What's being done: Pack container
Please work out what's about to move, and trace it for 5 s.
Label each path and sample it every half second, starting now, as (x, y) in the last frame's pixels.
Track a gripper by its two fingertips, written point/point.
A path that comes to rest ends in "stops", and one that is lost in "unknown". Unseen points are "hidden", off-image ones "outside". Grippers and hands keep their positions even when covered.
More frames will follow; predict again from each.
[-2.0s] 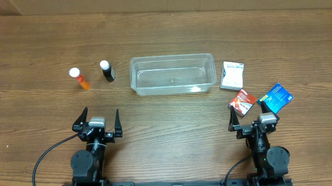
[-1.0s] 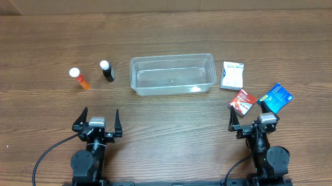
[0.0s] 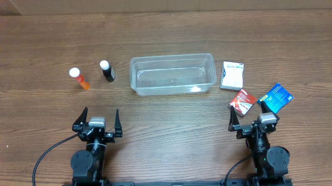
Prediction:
robot's left gripper: (87, 109)/(116, 111) (87, 109)/(116, 111) (87, 109)/(116, 111) (87, 109)/(116, 111) (87, 109)/(116, 111) (87, 109)/(116, 111) (87, 109)/(116, 111) (87, 109)/(116, 111) (86, 108)/(114, 108) (82, 86)/(112, 85) (88, 56)/(118, 55)
robot's right gripper: (232, 107)/(261, 102) (232, 107)/(261, 102) (232, 107)/(261, 102) (232, 107)/(261, 102) (232, 107)/(261, 102) (232, 107)/(261, 102) (232, 107)/(261, 102) (232, 107)/(261, 102) (235, 105)/(262, 103) (236, 90)/(264, 89) (226, 71)/(253, 72)

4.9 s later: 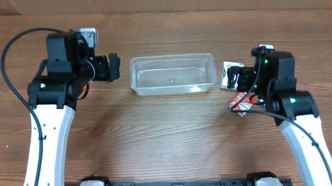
dark bottle with white cap: hidden hidden (107, 71) (108, 70) (109, 68) (120, 69) (135, 70) (139, 74) stops
robot's left gripper: (89, 61)/(118, 61) (93, 55)/(119, 49) (95, 67)/(118, 61) (102, 69)/(112, 65) (104, 67)/(109, 65) (137, 56)/(143, 56) (140, 65)/(145, 65) (135, 65)/(144, 65) (130, 54)/(146, 55) (75, 56)/(98, 49) (51, 83)/(74, 66)
robot's right gripper: (228, 72)/(256, 73) (245, 78)/(268, 91) (243, 79)/(265, 92) (244, 79)/(265, 92) stops

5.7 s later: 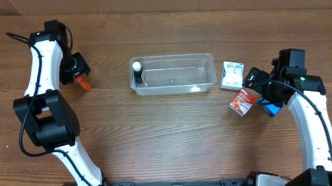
orange tube with white cap: (80, 79) (81, 80) hidden hidden (139, 81) (139, 82) stops
robot's left gripper: (74, 82)/(87, 74) (79, 83)/(84, 80) (107, 58)/(113, 56) (133, 73)/(139, 72) (136, 83)/(144, 83) (134, 77)/(148, 77) (118, 37)/(138, 35) (53, 36)/(82, 20) (50, 38)/(80, 21) stops
robot's right gripper: (244, 81)/(266, 94) (244, 81)/(266, 94) (244, 81)/(266, 94) (244, 81)/(266, 94) (244, 82)/(266, 95) (244, 82)/(266, 95) (251, 75)/(275, 86) (230, 64)/(255, 69) (223, 74)/(246, 79) (223, 74)/(243, 78) (225, 75)/(241, 78)

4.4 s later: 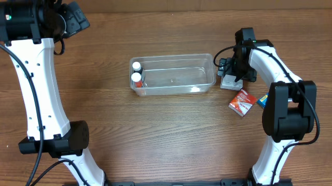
white box: (232, 75) (232, 75) (237, 64) (195, 55) (195, 73) (197, 78) stops
blue box: (275, 99) (275, 99) (275, 99) (275, 99) (275, 99) (275, 99) (275, 99) (275, 99) (275, 99) (276, 97) (261, 91)
robot's left gripper: (50, 38)/(80, 21) (51, 39)/(80, 22) (51, 39)/(80, 22) (51, 39)/(80, 22) (51, 39)/(80, 22) (51, 39)/(80, 22) (56, 38)/(86, 24) (81, 37)/(113, 34) stops
robot's right gripper: (222, 74)/(244, 78) (225, 75)/(241, 78) (227, 69)/(243, 72) (186, 57)/(205, 56) (185, 74)/(202, 73) (187, 72)/(209, 70) (258, 43)/(282, 59) (267, 83)/(284, 102) (265, 91)/(280, 110) (265, 97)/(277, 111) (263, 67)/(278, 78)

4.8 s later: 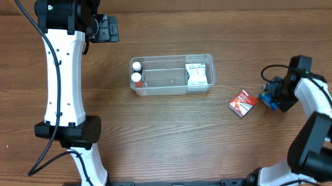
blue box: (276, 94) (239, 85) (201, 77) (178, 72) (178, 72) (177, 70) (175, 78) (174, 80) stops
robot's right gripper: (266, 92)/(278, 105) (207, 53)/(225, 56) (173, 75)/(188, 73) (174, 81)/(189, 79) (174, 81)/(189, 77) (171, 78)/(187, 77) (166, 79)/(189, 77) (240, 42)/(265, 59) (248, 87)/(265, 105) (233, 96)/(251, 111) (232, 96)/(250, 112)

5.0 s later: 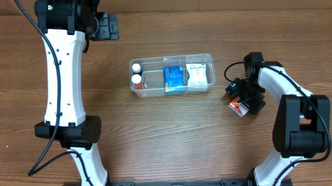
red and white box: (243, 103) (241, 98) (224, 79) (201, 60) (198, 70) stops
robot's left gripper: (81, 34)/(113, 32) (81, 34)/(113, 32) (81, 34)/(113, 32) (81, 34)/(113, 32) (81, 34)/(113, 32) (81, 34)/(113, 32) (81, 38)/(114, 36) (81, 84)/(112, 79) (54, 113)/(88, 102) (55, 111)/(88, 101) (57, 110)/(90, 100)
robot's right gripper: (232, 96)/(250, 112) (234, 98)/(246, 108) (222, 52)/(238, 57) (192, 60)/(209, 58) (189, 71)/(209, 69) (188, 52)/(213, 52) (226, 36)/(251, 44) (228, 42)/(254, 49) (235, 63)/(262, 71) (237, 67)/(265, 74) (234, 58)/(264, 57)

